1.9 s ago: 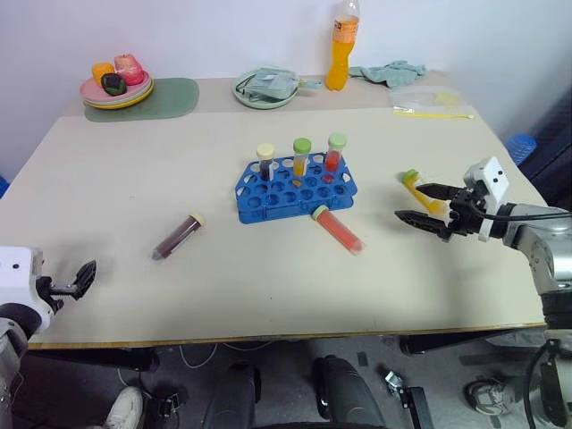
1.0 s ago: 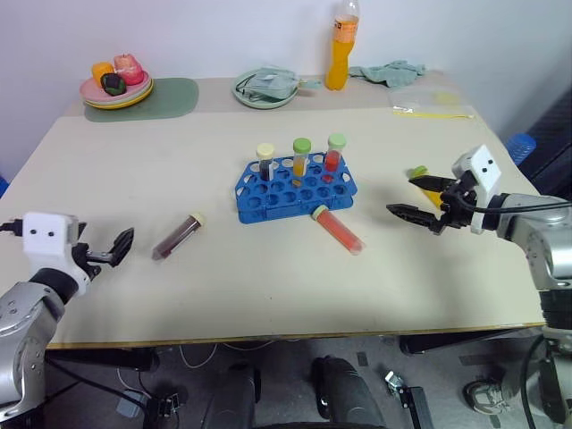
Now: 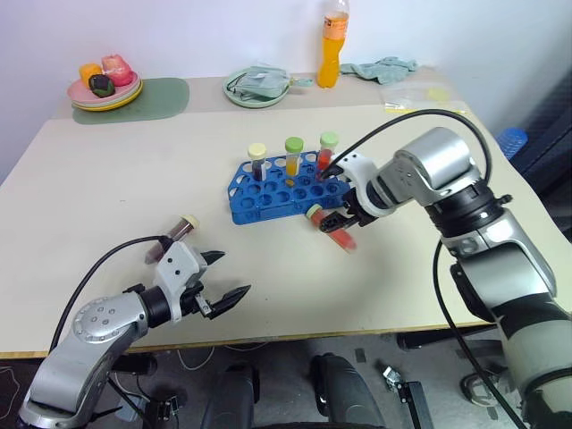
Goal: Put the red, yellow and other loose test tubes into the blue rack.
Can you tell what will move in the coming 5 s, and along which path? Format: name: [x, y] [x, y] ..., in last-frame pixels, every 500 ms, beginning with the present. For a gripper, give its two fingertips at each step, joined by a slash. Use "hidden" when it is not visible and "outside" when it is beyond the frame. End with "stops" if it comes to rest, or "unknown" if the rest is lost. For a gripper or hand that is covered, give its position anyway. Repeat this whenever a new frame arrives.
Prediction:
red liquid test tube with green cap: [332, 228] [324, 231] [305, 166] [336, 142] [333, 158] [331, 161] [335, 168] [336, 174] stops
yellow liquid test tube with green cap: hidden hidden [419, 187] [419, 187] [419, 187] [419, 187] [419, 187] [418, 187] [417, 185] [427, 183] [437, 182]
left gripper: [251, 285]/[225, 253] [250, 288]/[223, 256] [258, 275]/[231, 241] [271, 267]/[244, 233] [271, 273]/[244, 237] [271, 270]/[245, 235] [271, 269]/[245, 235] [271, 271]/[245, 237] [281, 277]/[256, 239] [294, 284]/[270, 244] [307, 291]/[284, 248]
right gripper: [320, 229]/[338, 213] [318, 237]/[332, 224] [296, 172]/[312, 160] [327, 142]/[347, 138] [325, 159]/[343, 155] [323, 162]/[341, 158] [331, 173]/[350, 167] [354, 189]/[379, 174] [386, 188]/[413, 166] [397, 190]/[421, 169] [408, 191]/[428, 173]

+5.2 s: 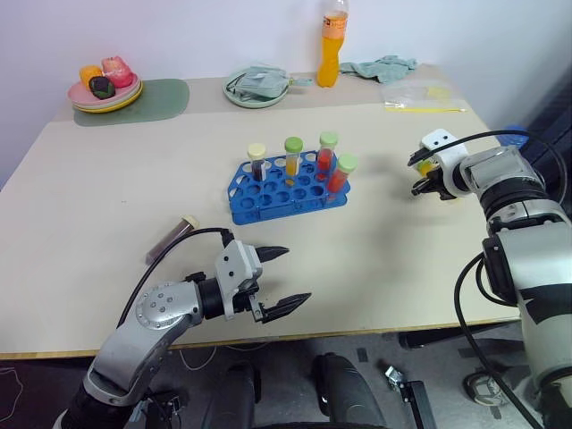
yellow liquid test tube with green cap: [441, 181] [450, 178] [459, 174] [465, 173] [432, 186] [403, 196] [363, 193] [323, 191] [293, 165] [299, 163] [297, 167]
left gripper: [312, 293]/[290, 249] [313, 294]/[290, 251] [314, 295]/[291, 251] [316, 296]/[293, 251] [316, 294]/[294, 250] [317, 293]/[295, 249] [306, 286]/[282, 246] [295, 278]/[269, 242] [270, 252]/[240, 224] [265, 231]/[228, 206] [267, 236]/[231, 212]
right gripper: [412, 192]/[431, 174] [416, 188]/[439, 171] [422, 188]/[450, 169] [431, 188]/[464, 168] [409, 193]/[438, 176] [388, 199]/[413, 185] [349, 196]/[371, 181] [310, 192]/[328, 177] [280, 155]/[300, 144] [289, 150]/[306, 145] [286, 155]/[303, 151]

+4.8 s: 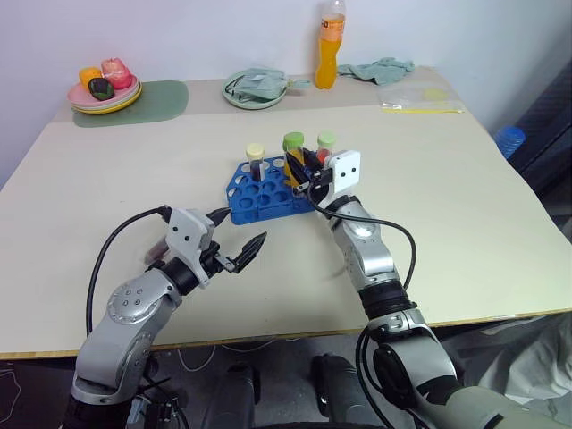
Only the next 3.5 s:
yellow liquid test tube with green cap: [297, 165] [297, 171] [300, 182] [296, 184] [296, 184] [302, 184] [308, 184] [307, 184]
dark liquid test tube with cream cap: [171, 240] [171, 240] [171, 240] [167, 241] [163, 233] [145, 189] [249, 157] [272, 174]
left gripper: [267, 231]/[231, 208] [266, 243]/[231, 219] [220, 237]/[180, 216] [191, 231]/[166, 222] [177, 243]/[157, 230] [153, 196]/[144, 187] [256, 162]/[240, 155] [281, 173]/[265, 170]
right gripper: [286, 152]/[303, 147] [287, 160]/[304, 156] [288, 153]/[319, 138] [263, 209]/[285, 176] [254, 236]/[271, 196] [252, 239]/[269, 199] [269, 225]/[290, 197] [284, 230]/[306, 204]

